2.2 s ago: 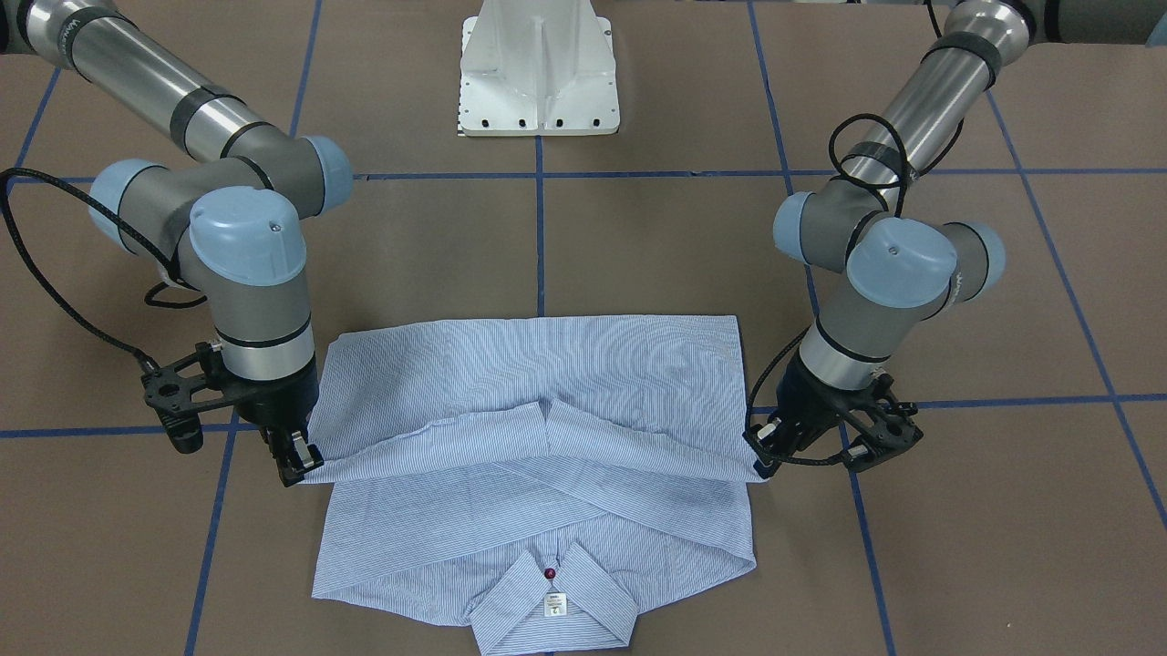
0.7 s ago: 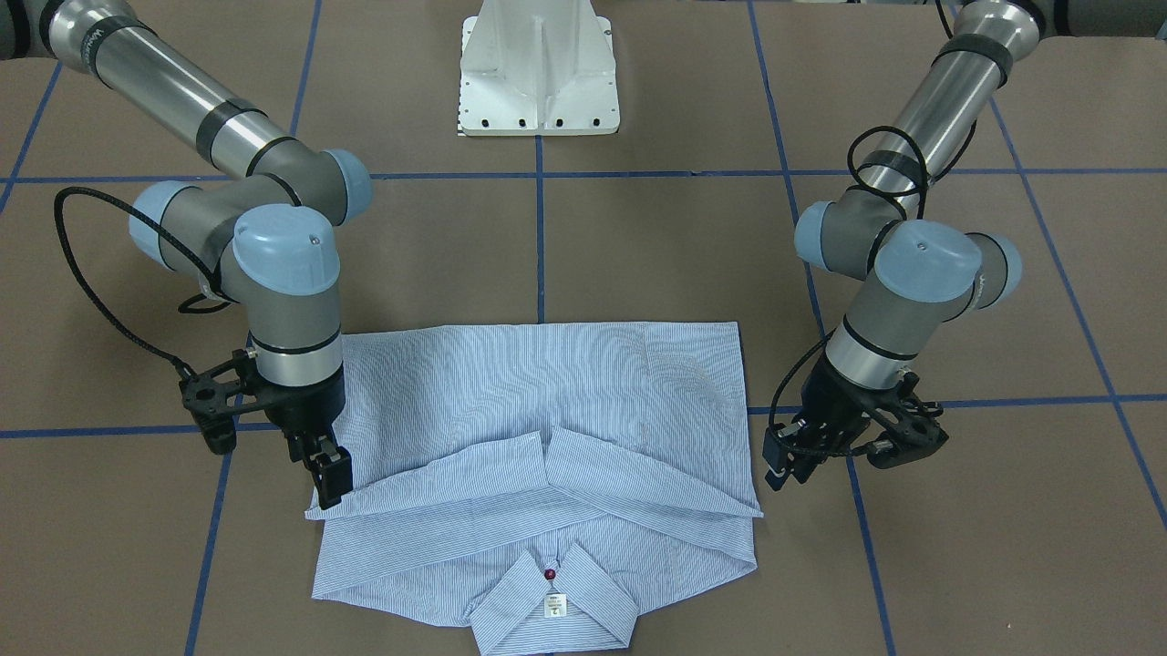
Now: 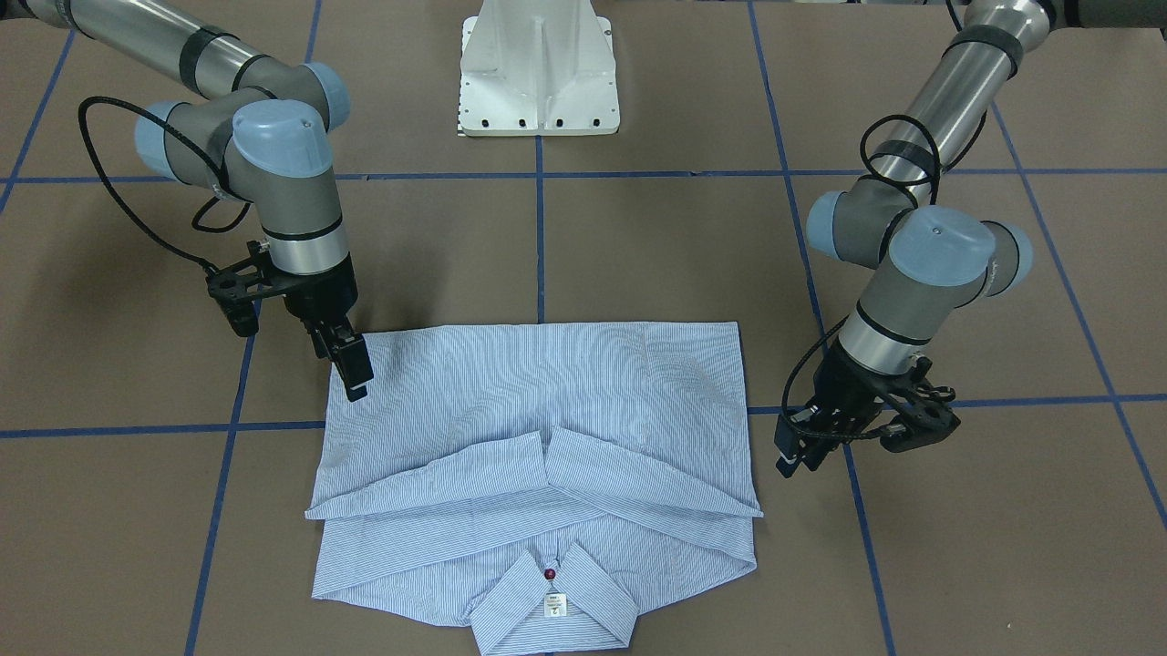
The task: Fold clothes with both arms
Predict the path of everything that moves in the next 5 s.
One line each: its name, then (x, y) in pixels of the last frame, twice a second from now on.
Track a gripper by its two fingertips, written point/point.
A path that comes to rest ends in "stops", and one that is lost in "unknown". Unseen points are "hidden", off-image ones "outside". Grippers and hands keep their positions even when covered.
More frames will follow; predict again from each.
robot's right gripper: (358, 398)/(328, 359) (347, 448)/(320, 404) (326, 531)/(297, 482) (332, 549)/(300, 502) (325, 541)/(308, 518) (303, 543)/(303, 542) (310, 566)/(309, 565) (295, 582)/(294, 581) (313, 584)/(311, 581) (337, 583)/(311, 545) (342, 486)/(315, 448)

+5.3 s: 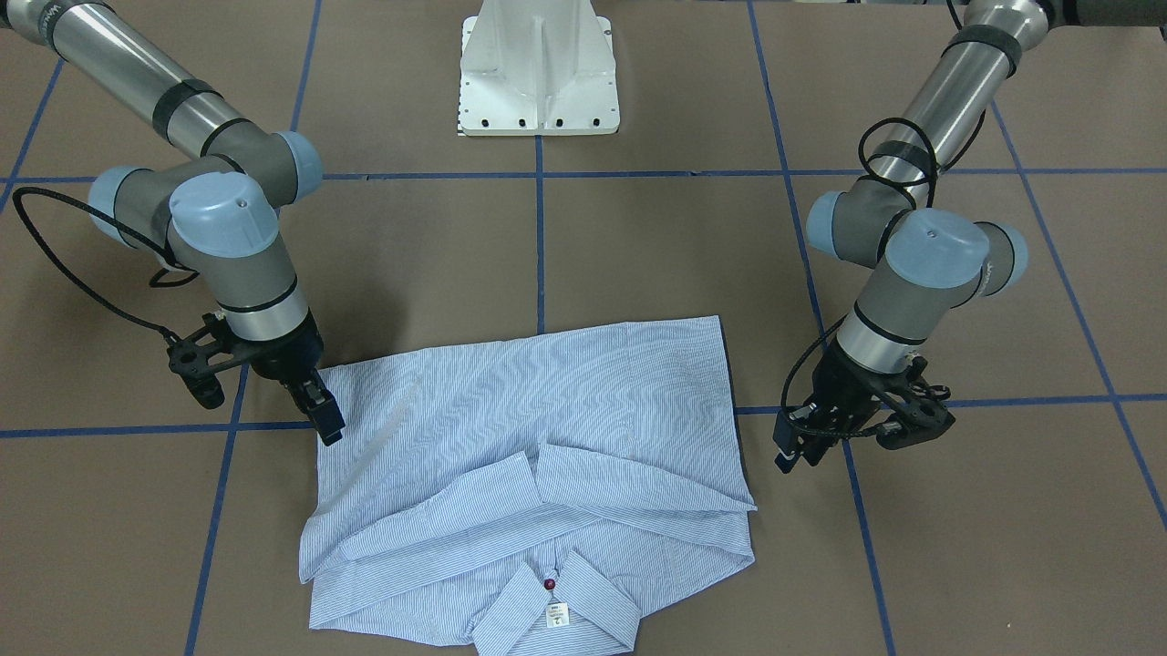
light blue striped shirt: (532, 483) (532, 483) (532, 483) (532, 483) (532, 483) (532, 483) (530, 475) (517, 437) (485, 344) (467, 292) (467, 292)
robot's left gripper: (807, 462)/(781, 468) (807, 462)/(782, 469) (807, 462)/(782, 469) (808, 462)/(782, 469) (809, 462)/(784, 468) (814, 460)/(788, 466) (814, 459)/(789, 466) (808, 455)/(782, 461) (800, 445)/(775, 450) (778, 384)/(750, 386) (719, 297)/(688, 302)
robot's right gripper: (335, 444)/(309, 410) (340, 411)/(315, 379) (338, 401)/(314, 370) (342, 386)/(319, 358) (342, 389)/(325, 367) (332, 392)/(322, 378) (331, 382)/(330, 381) (365, 286)/(364, 286) (396, 155)/(395, 155) (406, 99)/(390, 89) (417, 122)/(373, 92)

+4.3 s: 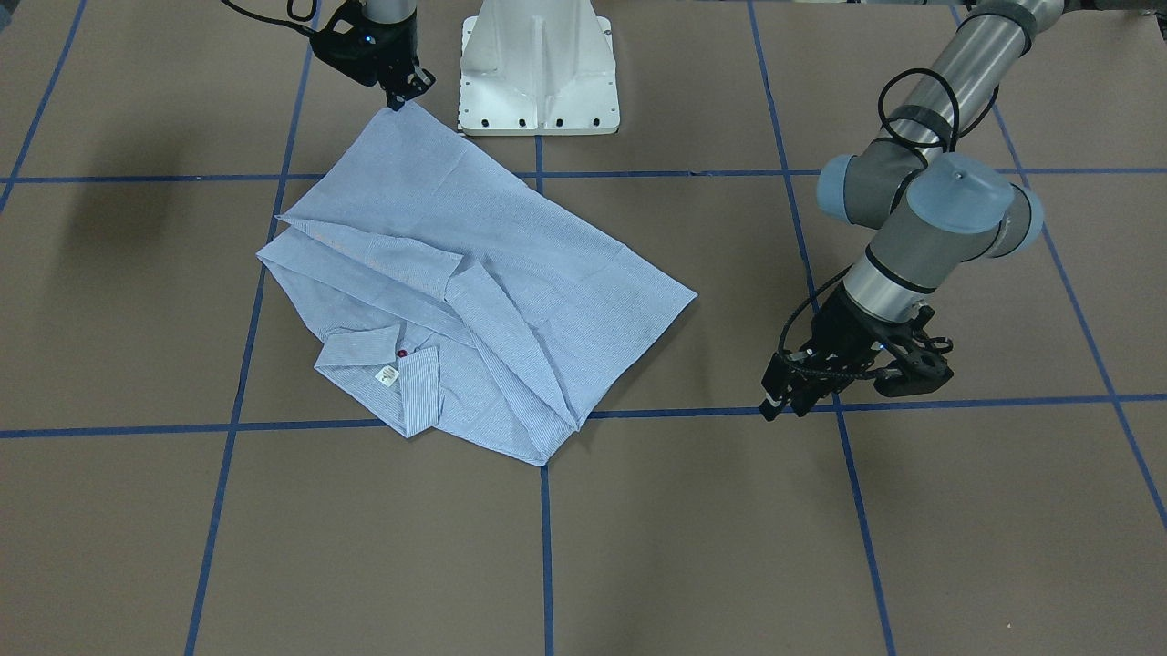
light blue striped shirt: (467, 292) (467, 292) (467, 292) (467, 292) (467, 292) (467, 293) (486, 316) (515, 352) (524, 367) (532, 382) (538, 392)
robot's left gripper: (793, 414)/(765, 417) (744, 325)/(713, 328) (702, 286)/(671, 291) (698, 289)/(669, 294) (696, 290)/(670, 295) (685, 293)/(681, 294) (700, 343)/(699, 343) (710, 495)/(710, 495) (671, 552)/(670, 552) (685, 564)/(670, 568) (798, 503)/(753, 511)
robot's right gripper: (397, 109)/(396, 108) (416, 102)/(379, 79) (415, 156)/(368, 125) (412, 181)/(363, 149) (419, 192)/(370, 161) (423, 194)/(375, 164) (422, 198)/(374, 168) (419, 205)/(371, 175) (432, 227)/(386, 200) (456, 245)/(409, 223) (494, 234)/(443, 218)

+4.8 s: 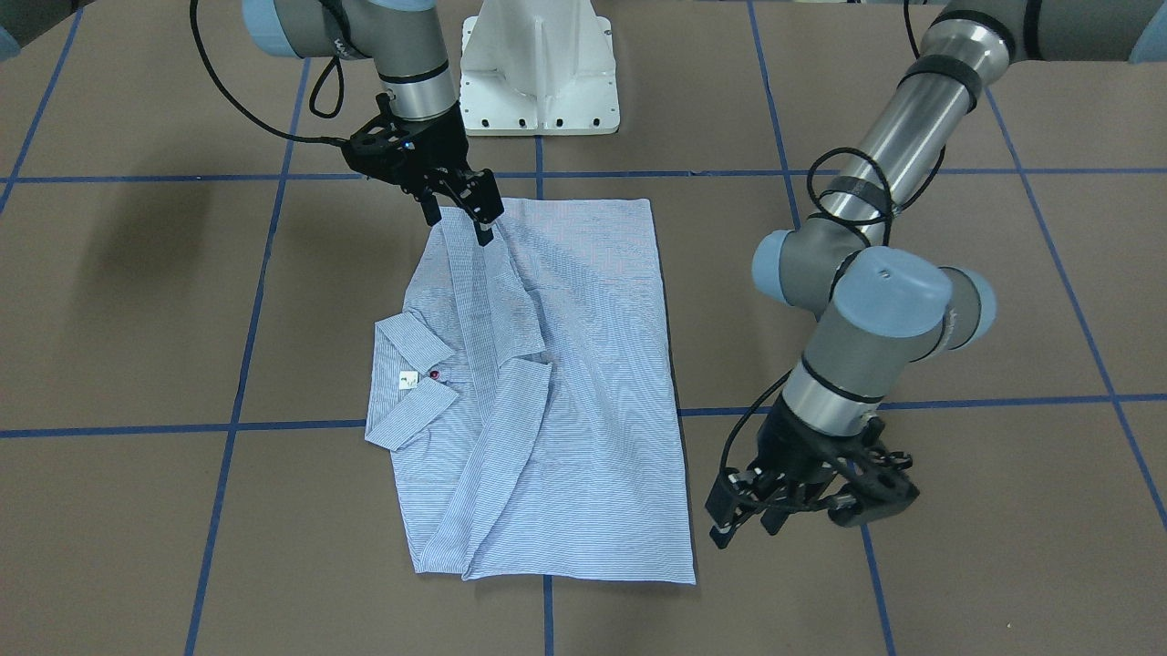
robot's left gripper: (762, 533)/(719, 543) (832, 467)/(789, 471) (842, 458)/(800, 462) stops
robot's right gripper: (486, 243)/(438, 225) (507, 206)/(452, 202) (503, 202)/(466, 209) (503, 217)/(471, 225) (495, 224)/(487, 226) (481, 228)/(481, 228) (432, 228)/(432, 228) (420, 229)/(419, 230) (427, 229)/(384, 235) (463, 254)/(404, 263) (456, 262)/(397, 271)

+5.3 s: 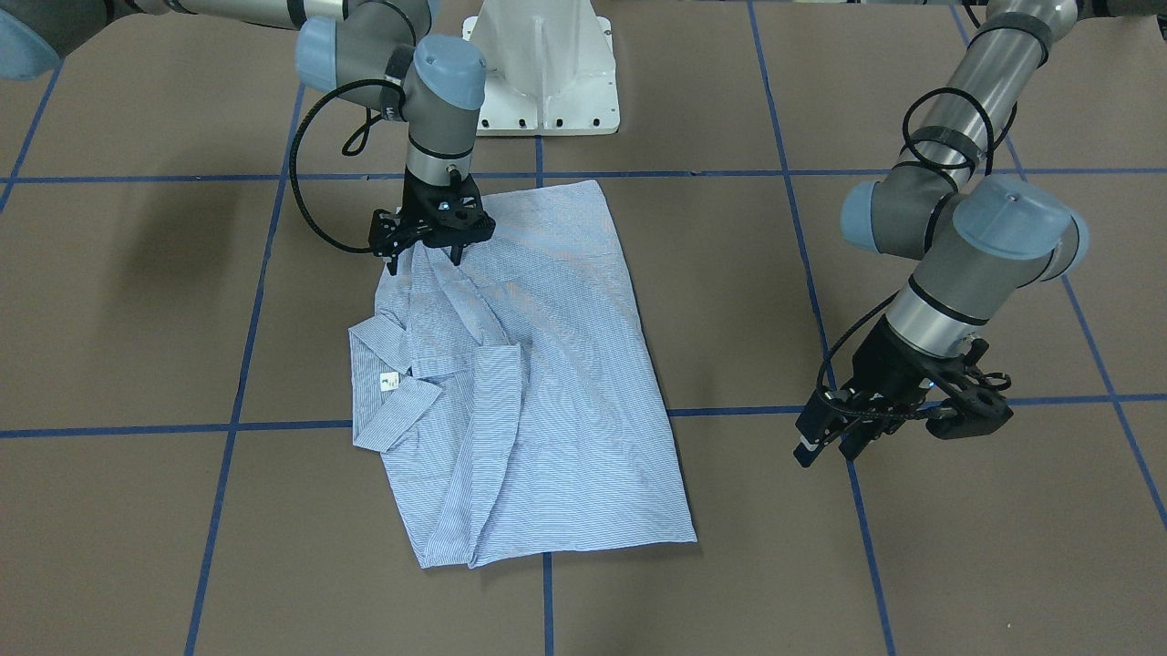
robot's left gripper: (843, 456)/(801, 461) (844, 457)/(802, 462) (845, 457)/(803, 462) (846, 453)/(805, 458) (864, 440)/(824, 444) (867, 440)/(826, 444) (871, 441)/(831, 446) (883, 443)/(843, 447) stops
robot's right gripper: (453, 263)/(395, 273) (440, 268)/(382, 279) (384, 271)/(322, 284) (389, 280)/(326, 294) (457, 302)/(394, 315) (484, 322)/(423, 335) (416, 340)/(352, 354) (355, 352)/(286, 372) (430, 321)/(366, 338) (453, 299)/(392, 315) (448, 284)/(390, 300)

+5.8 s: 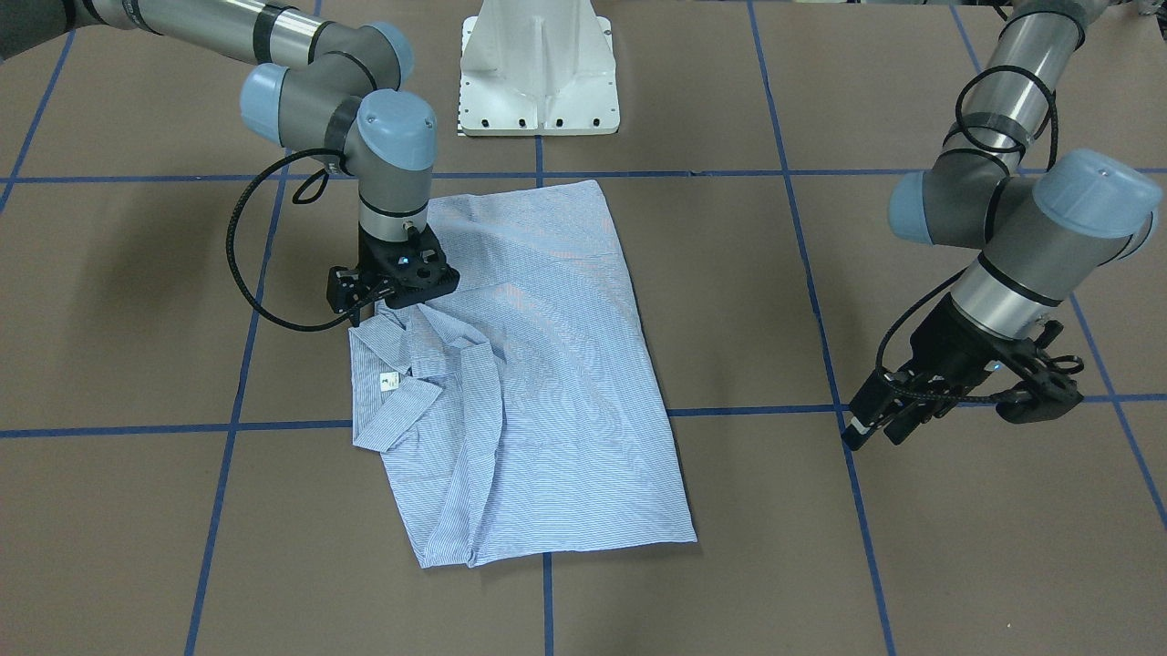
robot's left gripper: (889, 440)/(849, 445) (898, 438)/(859, 442) (902, 435)/(863, 439) (909, 428)/(871, 433) (909, 428)/(871, 433) (909, 428)/(871, 433) (907, 426)/(869, 430) (906, 398)/(866, 398) (898, 389)/(856, 384) (905, 393)/(860, 386) (909, 395)/(864, 389)
robot's right gripper: (415, 306)/(356, 324) (368, 324)/(305, 345) (429, 335)/(361, 355) (504, 355)/(439, 370) (476, 370)/(414, 385) (378, 397)/(312, 419) (334, 400)/(264, 426) (343, 351)/(266, 365) (382, 297)/(313, 283) (395, 245)/(346, 218) (399, 234)/(357, 205)

